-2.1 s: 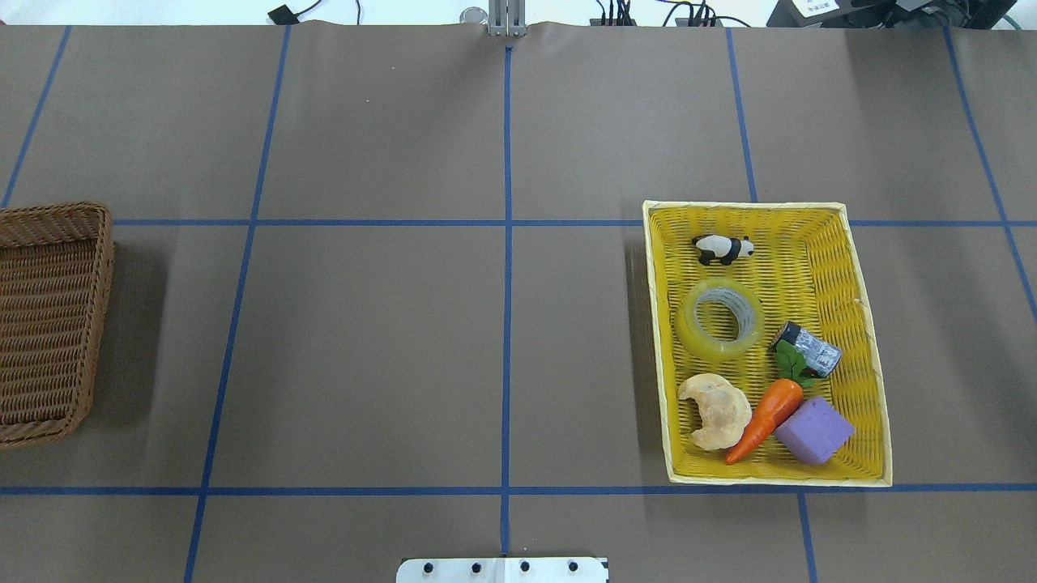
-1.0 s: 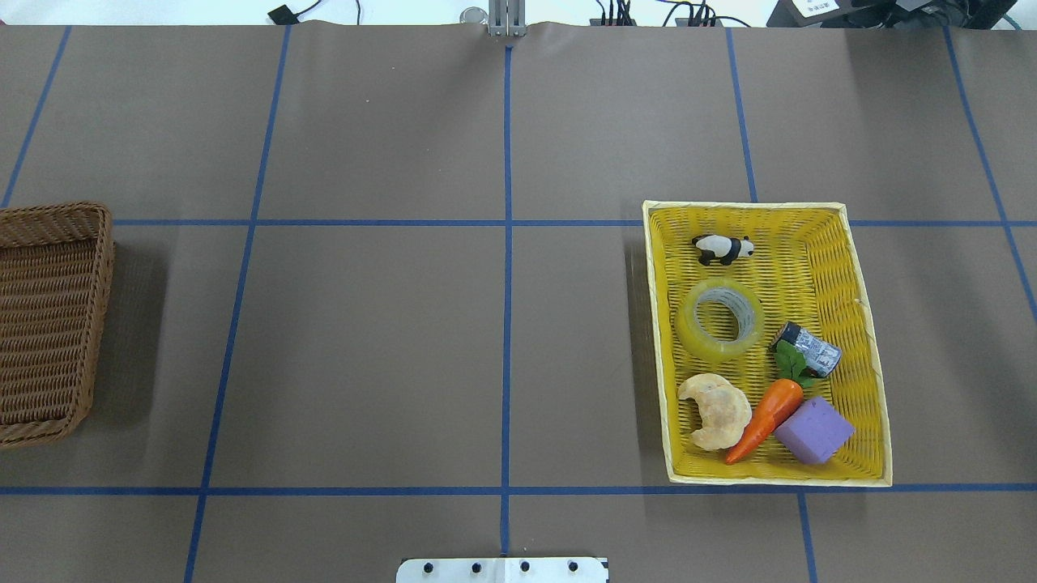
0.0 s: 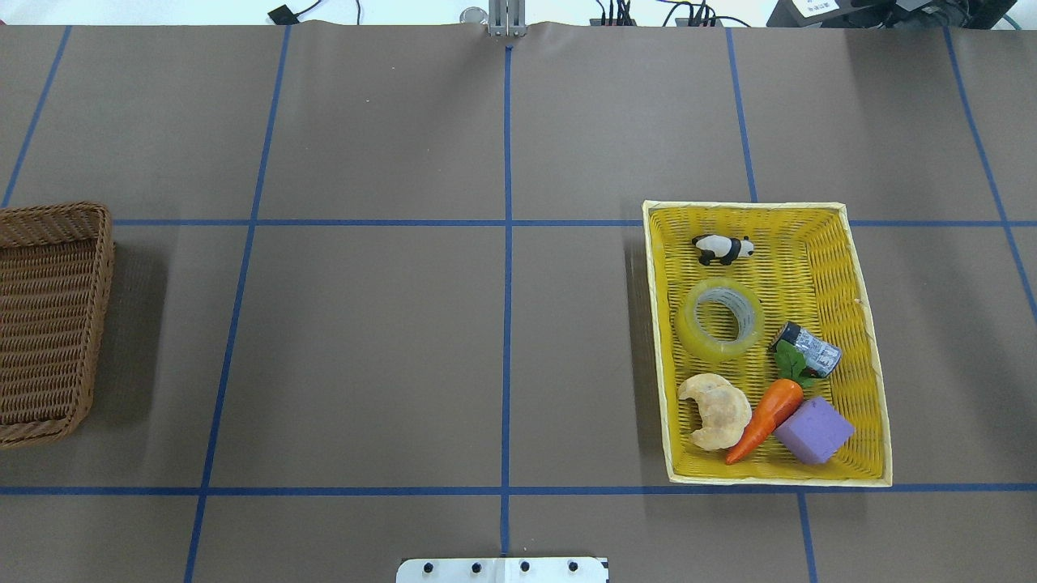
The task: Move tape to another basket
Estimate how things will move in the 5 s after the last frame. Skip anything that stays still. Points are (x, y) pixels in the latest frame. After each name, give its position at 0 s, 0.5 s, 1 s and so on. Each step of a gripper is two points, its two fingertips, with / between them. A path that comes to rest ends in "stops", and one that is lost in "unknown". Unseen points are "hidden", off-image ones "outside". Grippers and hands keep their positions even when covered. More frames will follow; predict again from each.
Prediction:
yellow tape roll: (719, 319) (719, 319) (719, 319) (719, 319) (719, 319) (719, 319) (720, 319) (722, 320) (728, 306) (669, 291) (578, 287)
robot's right gripper: outside outside outside outside (873, 238)/(926, 233) (735, 274)/(789, 270) (725, 304)/(771, 298) (740, 317)/(765, 311) (750, 306)/(761, 303) (712, 269)/(724, 269) (608, 289)/(621, 291)

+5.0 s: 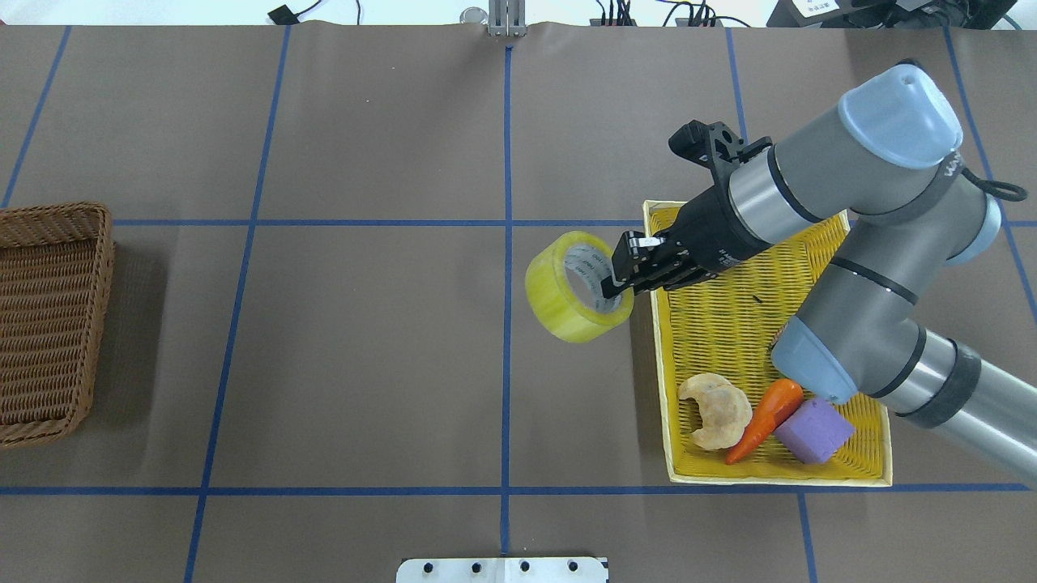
yellow tape roll: (578, 287) (522, 298) (480, 294) (460, 291) (453, 287) (448, 281) (444, 270) (436, 274) (430, 287) (419, 300) (410, 307)
robot's left gripper: outside outside outside outside (118, 188)/(153, 184) (208, 216)/(241, 201) (275, 233)/(297, 183) (346, 262)/(347, 195) (373, 280)/(360, 207) (385, 290)/(370, 219) (389, 299)/(374, 234)
robot's right gripper: (609, 288)/(622, 290) (551, 309)/(563, 314) (500, 307)/(511, 314) (485, 307)/(495, 314) (480, 302)/(490, 310) (472, 296)/(481, 305) (466, 290)/(474, 300) (457, 297)/(463, 307) (445, 309)/(450, 320) (429, 332)/(435, 342) (421, 332)/(427, 343)

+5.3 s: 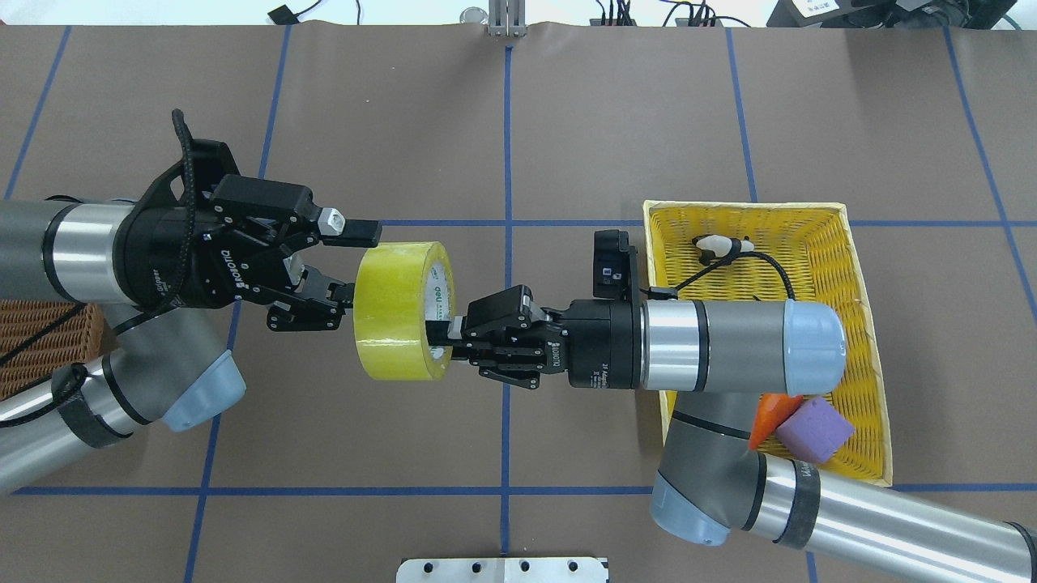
yellow tape roll: (405, 311) (402, 311) (399, 312) (337, 280) (242, 234) (147, 211) (58, 205) (0, 222) (4, 277) (14, 308) (24, 308)
robot's left gripper: (390, 300)/(375, 240) (393, 285)/(388, 264) (390, 287)/(386, 268) (342, 260)/(337, 243) (236, 236)/(231, 226) (113, 153)/(115, 146) outside/(7, 161) outside (4, 268)/(16, 266) (27, 299)/(40, 297) (39, 300)/(53, 298)
robot's right gripper: (421, 332)/(426, 343) (423, 326)/(428, 339) (433, 299)/(449, 350) (474, 259)/(490, 306) (556, 234)/(587, 259) (696, 152)/(739, 164) (826, 159)/(875, 152) (928, 191)/(979, 175) (956, 231)/(1008, 217) (959, 247)/(1010, 233) (957, 248)/(1008, 234)

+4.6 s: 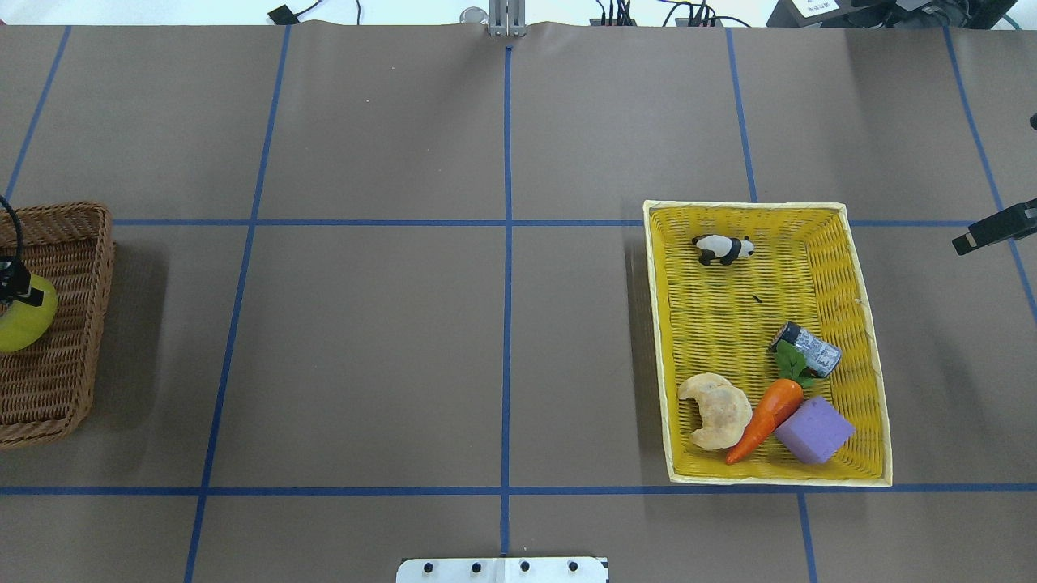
robot's left gripper: (29, 301)/(42, 299) (42, 299)/(56, 297) (46, 299)/(61, 298) (25, 287)/(66, 287) outside/(2, 251) outside outside stops
robot's right gripper: (959, 247)/(1010, 233) (957, 248)/(1008, 234) (956, 247)/(1007, 234) (955, 243)/(1006, 230) (994, 221)/outside outside outside outside outside outside outside

